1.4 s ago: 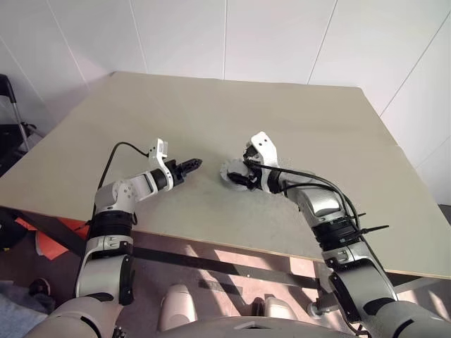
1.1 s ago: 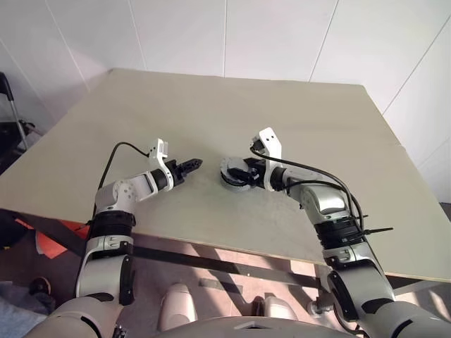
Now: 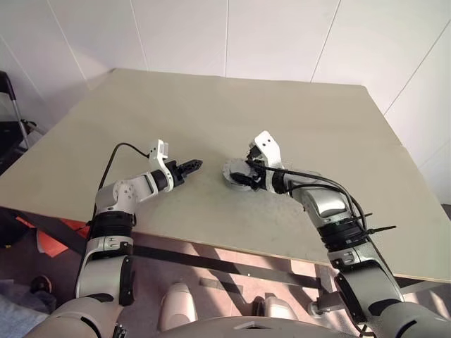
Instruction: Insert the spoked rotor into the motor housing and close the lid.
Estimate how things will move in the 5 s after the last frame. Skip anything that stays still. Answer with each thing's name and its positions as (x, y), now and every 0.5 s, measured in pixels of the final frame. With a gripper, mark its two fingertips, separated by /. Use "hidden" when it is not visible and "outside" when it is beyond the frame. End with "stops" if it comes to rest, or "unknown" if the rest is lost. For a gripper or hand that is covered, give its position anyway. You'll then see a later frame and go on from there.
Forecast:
round grey lid: (238, 171) (240, 172) (241, 173) (242, 173) (243, 173) (242, 174) (241, 174) (237, 174) (231, 173) (229, 172) (232, 162)
grey motor housing: (239, 177) (241, 177) (242, 177) (242, 178) (243, 178) (242, 179) (241, 179) (237, 178) (231, 177) (229, 176) (232, 166)
left gripper: (203, 161)/(199, 165) (203, 162)/(199, 166) (227, 154)/(224, 159) (242, 160)/(238, 164) (244, 165)/(239, 169) (242, 164)/(239, 168) (241, 162)/(237, 166) (236, 161)/(233, 165) (233, 158)/(229, 163) (228, 155)/(225, 160) (198, 144)/(195, 148)
right gripper: (230, 175)/(245, 161) (232, 176)/(247, 161) (233, 176)/(247, 161) (233, 176)/(248, 160) (235, 177)/(251, 159) (247, 174)/(257, 166) (256, 172)/(260, 175) (239, 167)/(251, 179) (231, 166)/(241, 177) (231, 164)/(240, 176) (236, 153)/(241, 166)

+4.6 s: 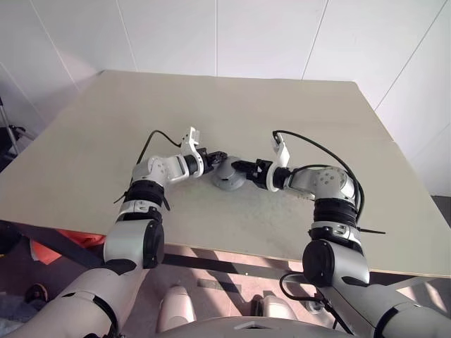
round grey lid: (228, 172) (233, 160) (223, 132) (218, 129) (214, 127) (215, 126) (207, 130) (156, 144) (151, 149) (154, 149) (144, 153)
grey motor housing: (229, 176) (233, 163) (223, 137) (218, 133) (214, 132) (215, 131) (207, 134) (156, 148) (151, 153) (155, 153) (145, 156)
left gripper: (228, 154)/(225, 159) (190, 141)/(187, 146) (192, 139)/(191, 146) (199, 129)/(202, 144) (205, 118)/(210, 138) (210, 120)/(212, 136) (205, 125)/(205, 138) (155, 137)/(155, 149) (141, 132)/(142, 149) (149, 128)/(145, 141) (216, 168)/(198, 154)
right gripper: (230, 164)/(240, 175) (237, 150)/(242, 164) (229, 124)/(234, 140) (223, 119)/(228, 136) (218, 115)/(225, 133) (219, 114)/(226, 133) (230, 99)/(239, 117) (235, 105)/(244, 123) (228, 113)/(237, 128) (232, 125)/(241, 127) (260, 166)/(273, 151)

